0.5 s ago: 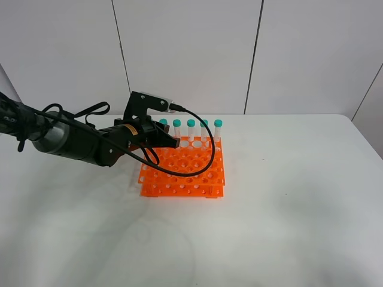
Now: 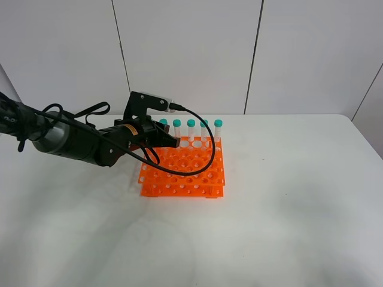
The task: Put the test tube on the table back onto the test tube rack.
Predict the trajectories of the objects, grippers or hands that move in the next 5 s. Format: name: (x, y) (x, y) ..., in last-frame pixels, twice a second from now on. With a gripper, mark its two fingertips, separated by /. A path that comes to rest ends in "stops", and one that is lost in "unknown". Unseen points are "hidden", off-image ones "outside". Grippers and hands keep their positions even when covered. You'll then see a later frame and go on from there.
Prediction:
black robot gripper: (178, 143)/(169, 129) (178, 144)/(170, 130) (179, 146)/(172, 132) (180, 148)/(173, 134) (180, 148)/(173, 134) (179, 143)/(173, 129) (178, 132)/(172, 118) (163, 113)/(158, 100) (117, 106)/(113, 96) (88, 124)/(80, 114) (83, 132)/(73, 123)

